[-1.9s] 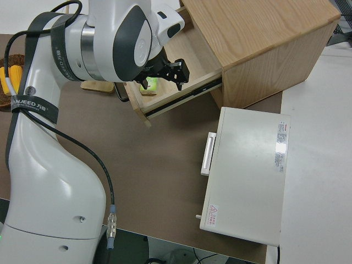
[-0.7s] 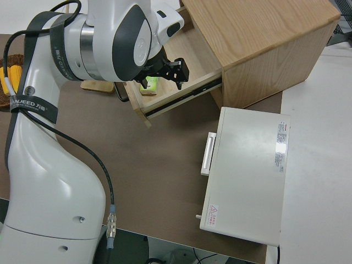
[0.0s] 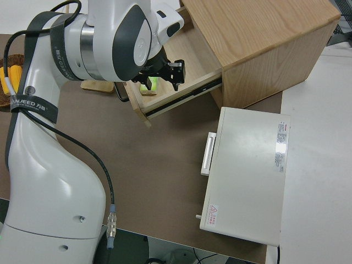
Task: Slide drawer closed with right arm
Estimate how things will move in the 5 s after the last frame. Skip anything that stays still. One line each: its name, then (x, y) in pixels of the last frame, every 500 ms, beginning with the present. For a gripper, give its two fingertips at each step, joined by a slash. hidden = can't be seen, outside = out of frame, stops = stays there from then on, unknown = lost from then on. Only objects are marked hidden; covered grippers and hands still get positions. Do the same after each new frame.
wooden drawer with black handle: (166, 66) (166, 66) (166, 66) (166, 66) (166, 66) (166, 66) (166, 66) (167, 65) (169, 65) (174, 62) (181, 59)
green tissue pack: (149, 82) (149, 82) (149, 82) (149, 82) (149, 82) (149, 82) (149, 82) (151, 82) (152, 81) (162, 76) (174, 71)
black robot gripper: (149, 90)/(177, 91) (149, 89)/(164, 90) (143, 89)/(147, 90) (96, 89)/(99, 90) (88, 92)/(91, 92) (90, 96)/(93, 95) (92, 100)/(95, 98) (101, 94)/(104, 92) (111, 87)/(114, 85) (123, 82)/(126, 81) (135, 79)/(139, 77)

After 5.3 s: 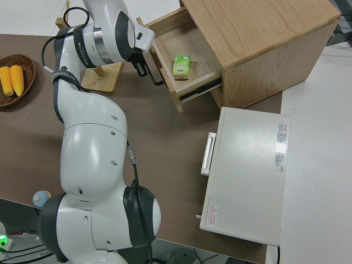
wooden drawer with black handle: (186, 57) (193, 54) (200, 51) (205, 48) stops
black robot gripper: (144, 76)/(147, 75) (162, 76)/(166, 74) (180, 75)/(184, 73) (192, 74)/(196, 72) (192, 75)/(197, 72) (186, 74)/(190, 72) (165, 73)/(169, 71) (145, 72)/(148, 70) (135, 74)/(137, 73) (136, 79)/(142, 79) (132, 78)/(150, 80)

